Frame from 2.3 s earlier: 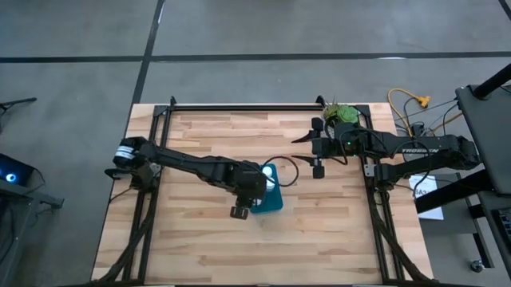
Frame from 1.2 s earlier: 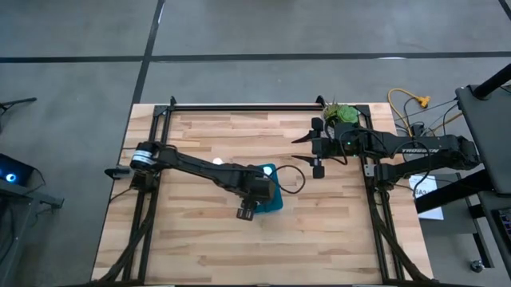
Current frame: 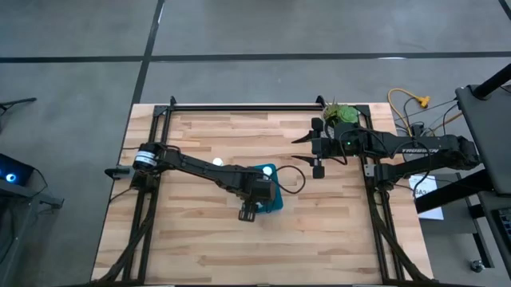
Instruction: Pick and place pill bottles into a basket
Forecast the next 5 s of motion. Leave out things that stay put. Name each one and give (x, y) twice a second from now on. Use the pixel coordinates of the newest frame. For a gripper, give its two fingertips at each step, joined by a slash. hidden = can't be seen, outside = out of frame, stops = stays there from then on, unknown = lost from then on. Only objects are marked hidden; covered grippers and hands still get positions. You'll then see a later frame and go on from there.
robot's left gripper: (258, 196)/(257, 205) (258, 197)/(257, 206) (259, 196)/(257, 208) (261, 194)/(258, 207) (256, 175)/(255, 189) (241, 165)/(242, 179) (227, 166)/(226, 179) (222, 160)/(221, 173) (219, 155)/(219, 167) stops

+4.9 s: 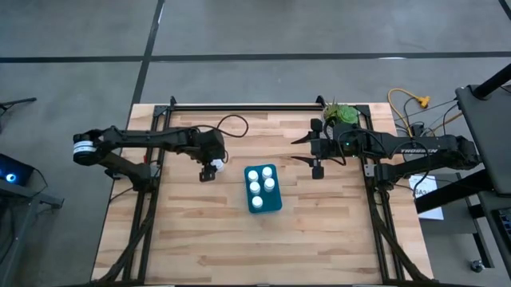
white pill bottle: (218, 165) (218, 165) (218, 165) (218, 165) (218, 165) hidden (229, 164) (236, 172) (246, 180) (256, 188) hidden
robot's left gripper: (217, 157)/(217, 168) (217, 158)/(218, 169) (221, 156)/(222, 167) (218, 157)/(219, 168) (220, 158)/(220, 165) (221, 156)/(221, 163) (232, 162)/(232, 169) (241, 170)/(240, 178) (248, 177)/(246, 184) (262, 183)/(260, 191) (270, 188)/(267, 195)
robot's right gripper: (291, 156)/(291, 144) (291, 156)/(291, 144) (291, 156)/(291, 144) (291, 156)/(291, 144) (291, 156)/(291, 144) (291, 156)/(291, 144) (291, 153)/(291, 141) (292, 145)/(294, 134) (301, 130)/(307, 120) (320, 123)/(327, 114) (326, 123)/(333, 114)

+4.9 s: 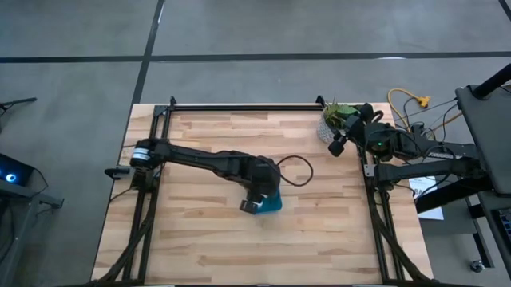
robot's left gripper: (268, 188)/(265, 195) (271, 188)/(269, 195) (276, 191)/(273, 198) (277, 192)/(275, 199) (277, 196)/(274, 203) (277, 196)/(274, 203) (278, 198)/(275, 204) (277, 196)/(273, 205) (279, 195)/(275, 205) (277, 185)/(273, 195) (266, 170)/(264, 178)

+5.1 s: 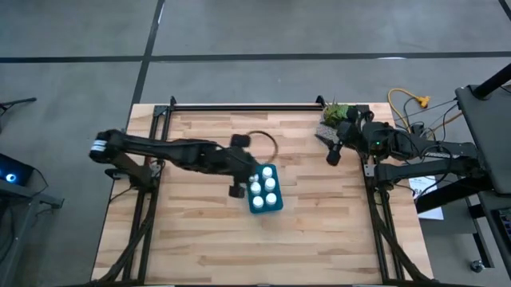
robot's left gripper: (260, 165)/(260, 171) (242, 161)/(242, 166) (222, 160)/(222, 164) (208, 152)/(209, 156) (196, 151)/(197, 155) (172, 147)/(173, 151) (172, 154)/(172, 159) (194, 164)/(194, 169) (204, 169)/(204, 173) stops
robot's right gripper: (316, 132)/(321, 122) (309, 153)/(308, 140) (316, 153)/(316, 140) (339, 150)/(339, 138) (373, 141)/(373, 141) (386, 137)/(386, 137) (378, 140)/(378, 140) (343, 149)/(343, 149) (324, 155)/(324, 155) stops

